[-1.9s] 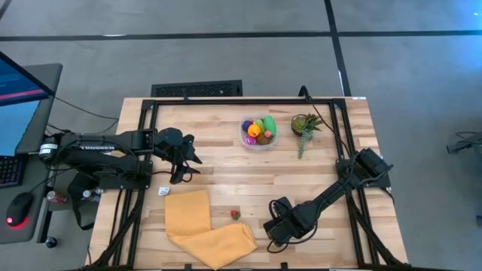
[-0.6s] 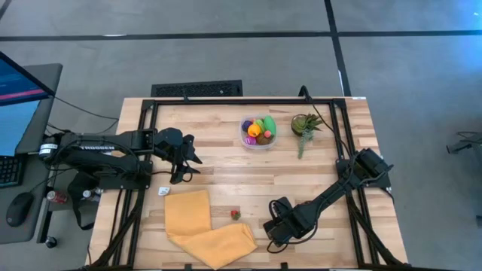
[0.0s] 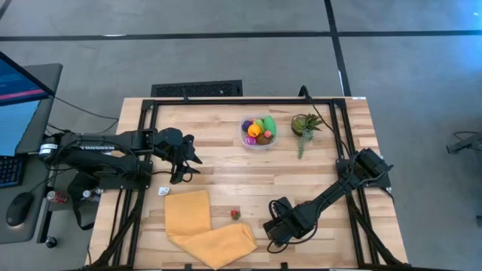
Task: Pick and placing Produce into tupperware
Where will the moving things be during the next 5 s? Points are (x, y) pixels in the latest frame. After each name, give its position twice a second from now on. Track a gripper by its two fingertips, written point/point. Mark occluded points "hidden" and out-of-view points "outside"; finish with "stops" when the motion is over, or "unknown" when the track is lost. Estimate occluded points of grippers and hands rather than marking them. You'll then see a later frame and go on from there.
purple toy eggplant: hidden hidden hidden hidden (276, 175) (277, 166) (282, 158) (282, 155) (279, 150) (272, 142) (266, 134)
robot's right gripper: (279, 223)/(287, 219) (278, 223)/(286, 219) (272, 219)/(279, 215) (265, 205)/(273, 200) (269, 181)/(277, 178) (272, 163)/(280, 160) (277, 156)/(285, 154) (278, 152)/(286, 150) (271, 149)/(280, 147) (264, 142)/(273, 140) (260, 134)/(269, 131)

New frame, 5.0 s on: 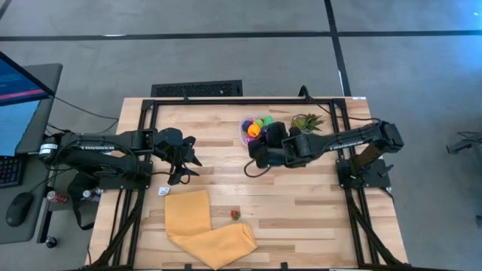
robot's left gripper: (202, 166)/(199, 174) (202, 166)/(199, 174) (203, 164)/(201, 173) (205, 163)/(203, 171) (205, 162)/(203, 170) (205, 162)/(203, 170) (205, 162)/(203, 170) (205, 162)/(204, 170) (207, 160)/(205, 169) (211, 160)/(209, 168) (217, 170)/(215, 178)
robot's right gripper: (260, 134)/(269, 131) (254, 129)/(262, 126) (256, 119)/(264, 117) (257, 121)/(264, 119) (253, 129)/(260, 127) (250, 130)/(257, 128) (245, 133)/(255, 129) (246, 131)/(255, 127) (243, 133)/(252, 124) (252, 156)/(258, 144) (272, 163)/(275, 149)

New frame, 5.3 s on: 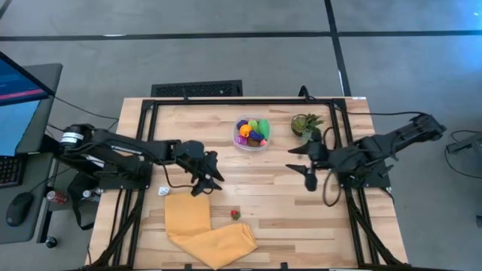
robot's left gripper: (224, 180)/(222, 188) (235, 190)/(232, 199) (243, 203)/(240, 211) (241, 201)/(239, 210) (235, 206)/(231, 214) (236, 202)/(232, 210) (236, 206)/(231, 214) (238, 211)/(233, 218) (240, 212)/(235, 220) (242, 208)/(235, 219) (242, 208)/(236, 220)
robot's right gripper: (285, 165)/(288, 151) (308, 169)/(306, 155) (319, 176)/(314, 163) (313, 180)/(308, 167) (309, 170)/(306, 158) (304, 167)/(303, 155) stops

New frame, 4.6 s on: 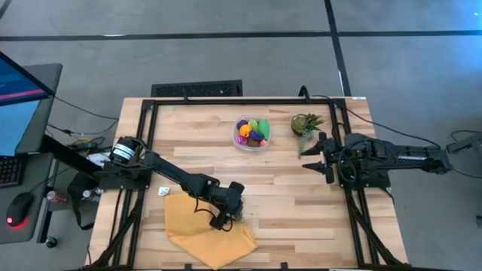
robot's left gripper: (242, 208)/(236, 219) (243, 208)/(236, 219) (245, 208)/(239, 219) (246, 208)/(240, 220) (245, 210)/(241, 218) (245, 210)/(243, 215) (248, 208)/(247, 213) (248, 208)/(247, 212) (251, 199)/(249, 204) (255, 170)/(254, 175) (254, 147)/(255, 152)

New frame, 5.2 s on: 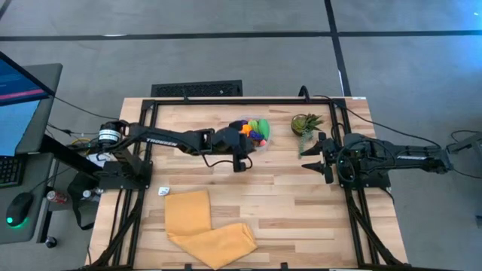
robot's left gripper: (255, 144)/(255, 149) (253, 134)/(254, 139) (251, 126)/(252, 130) (252, 122)/(254, 126) (255, 117)/(257, 121) (260, 117)/(262, 121) (258, 121)/(260, 126) (261, 115)/(265, 123) (272, 106)/(276, 114) (275, 136)/(274, 145) (272, 134)/(269, 144)

